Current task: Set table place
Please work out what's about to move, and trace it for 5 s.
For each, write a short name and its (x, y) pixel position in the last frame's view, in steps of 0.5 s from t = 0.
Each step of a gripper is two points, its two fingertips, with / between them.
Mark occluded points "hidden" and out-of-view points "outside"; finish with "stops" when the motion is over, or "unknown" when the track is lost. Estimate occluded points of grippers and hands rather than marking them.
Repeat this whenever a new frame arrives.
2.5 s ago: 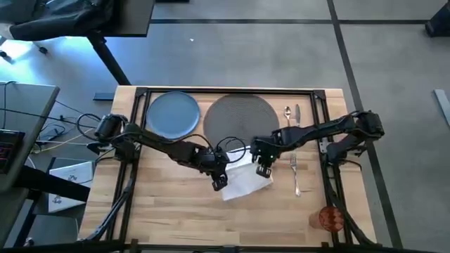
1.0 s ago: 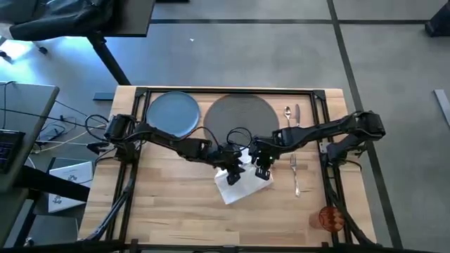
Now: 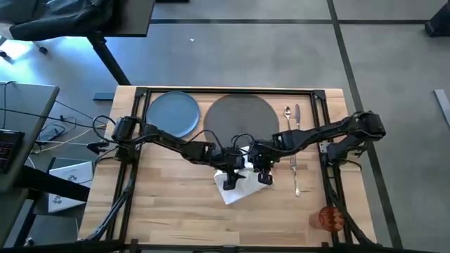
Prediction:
left gripper: (245, 178)/(249, 163) (232, 184)/(236, 166) (224, 187)/(229, 167) (224, 186)/(227, 165) (225, 184)/(226, 164) (224, 181)/(225, 163) (225, 178)/(225, 159) (227, 174)/(226, 156) (223, 168)/(223, 156) (221, 161)/(221, 156) (219, 160)/(220, 156)
right gripper: (257, 169)/(257, 166) (257, 169)/(257, 166) (257, 169)/(257, 166) (257, 169)/(257, 166) (257, 167)/(257, 164) (256, 161)/(257, 157) (252, 155)/(253, 149) (245, 153)/(247, 144) (241, 152)/(243, 144) stops

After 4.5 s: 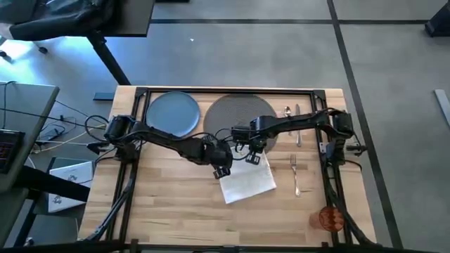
white napkin: (245, 174) (245, 174) (245, 174) (245, 174) (240, 173) (236, 173) (221, 171) (220, 178) (223, 187) (226, 192) (226, 194)
left gripper: (221, 161)/(221, 156) (219, 160)/(220, 156) (220, 172)/(220, 168) (224, 177)/(226, 173) (226, 176)/(227, 172) (225, 177)/(226, 174) (214, 176)/(215, 173) (213, 186)/(214, 183) (215, 199)/(217, 197) (216, 206)/(219, 204) (221, 197)/(223, 195)
right gripper: (237, 151)/(238, 146) (238, 150)/(240, 146) (268, 157)/(267, 153) (271, 166)/(269, 160) (266, 172)/(262, 161) (256, 174)/(252, 161) (237, 166)/(235, 155) (237, 172)/(234, 161) (242, 181)/(239, 169) (247, 185)/(244, 173) (257, 174)/(256, 162)

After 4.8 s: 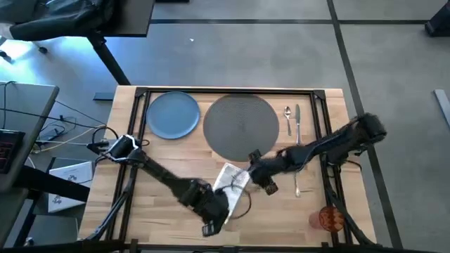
white napkin: (226, 193) (226, 195) (199, 185) (172, 175) (168, 173) (165, 171) stops
silver fork: (295, 174) (295, 174) (295, 174) (295, 174) (295, 174) (295, 174) (292, 174) (242, 174) (213, 175) (205, 176) (205, 176)
left gripper: (217, 204)/(219, 202) (227, 185)/(229, 183) (200, 175)/(202, 173) (173, 166)/(175, 164) (170, 164)/(172, 162) (167, 161)/(169, 159) (167, 162)/(169, 159) (167, 162)/(169, 160) (167, 162)/(169, 160) (173, 167)/(181, 164) (187, 175)/(200, 170)
right gripper: (250, 183)/(247, 171) (268, 161)/(271, 148) (268, 160)/(271, 148) (269, 159)/(272, 148) (278, 163)/(284, 157) (286, 168)/(296, 166) (288, 168)/(293, 168) (240, 168)/(243, 168) (209, 170)/(215, 167) (226, 166)/(233, 159) (255, 159)/(262, 151)

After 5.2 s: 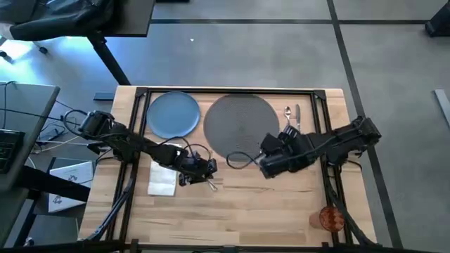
silver fork: (205, 176) (205, 176) (198, 175) (184, 169) (164, 166) (164, 169) stops
round gray placemat: (241, 127) (241, 127) (241, 127) (241, 127) (241, 127) (241, 127) (241, 127) (239, 137) (238, 151) (237, 161) (236, 172)
left gripper: (195, 178)/(207, 171) (200, 174)/(205, 173) (196, 170)/(199, 169) (182, 162)/(185, 162) (163, 160)/(166, 160) (162, 164)/(166, 164) (160, 164)/(169, 164) (162, 159)/(173, 152) (172, 150)/(181, 142) (186, 137)/(192, 131) (199, 124)/(202, 119)
right gripper: (263, 157)/(269, 150) (271, 165)/(276, 157) (271, 165)/(277, 157) (268, 159)/(273, 151) (262, 153)/(266, 145) (251, 147)/(254, 138) (228, 134)/(231, 124) (217, 144)/(219, 139) (224, 149)/(226, 143) (238, 141)/(240, 134) (252, 134)/(255, 124)

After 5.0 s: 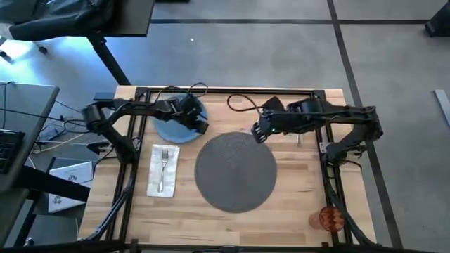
blue plate: (180, 119) (195, 126) (195, 126) (197, 126) (202, 125) (202, 125) (200, 125) (213, 145) (226, 164) (235, 175) (238, 175)
left gripper: (199, 124)/(202, 119) (205, 122)/(210, 119) (184, 128)/(189, 125) (183, 133)/(188, 130) (182, 141)/(187, 138) (177, 146)/(181, 143) (177, 147)/(181, 144) (177, 144)/(182, 142) (178, 142)/(183, 139) (178, 140)/(183, 137) (179, 138)/(184, 135)
right gripper: (252, 134)/(255, 124) (239, 114)/(241, 104) (219, 109)/(218, 99) (211, 117)/(211, 108) (213, 116)/(213, 111) (218, 117)/(218, 112) (217, 119)/(217, 115) (232, 131)/(231, 127) (247, 143)/(245, 140) (255, 153)/(253, 150) (258, 156)/(254, 151)

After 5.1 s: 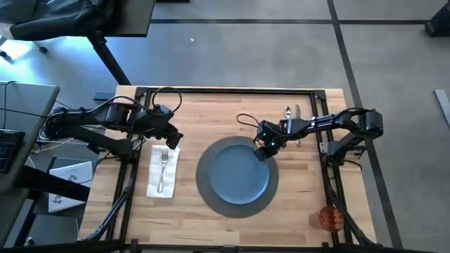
round gray placemat: (237, 176) (234, 178) (231, 181) (228, 183) stops
blue plate: (239, 174) (236, 176) (233, 178) stops
small silver spoon: (288, 120) (288, 120) (288, 120) (288, 120) (289, 124) (290, 128) (290, 132) (280, 173) (281, 186) (283, 181) (283, 181)
left gripper: (179, 138)/(184, 135) (179, 138)/(184, 135) (179, 139)/(184, 136) (179, 139)/(184, 136) (178, 136)/(183, 133) (178, 133)/(183, 129) (178, 129)/(183, 126) (178, 133)/(183, 129) (179, 135)/(184, 132) (179, 135)/(184, 132) (178, 131)/(183, 128)
right gripper: (258, 156)/(254, 150) (259, 151)/(258, 146) (260, 147)/(262, 142) (261, 142)/(266, 138) (270, 138)/(275, 135) (279, 134)/(283, 132) (288, 129)/(291, 129) (278, 168)/(281, 168) (280, 181)/(283, 181) (278, 177)/(287, 177) (289, 145)/(299, 145)

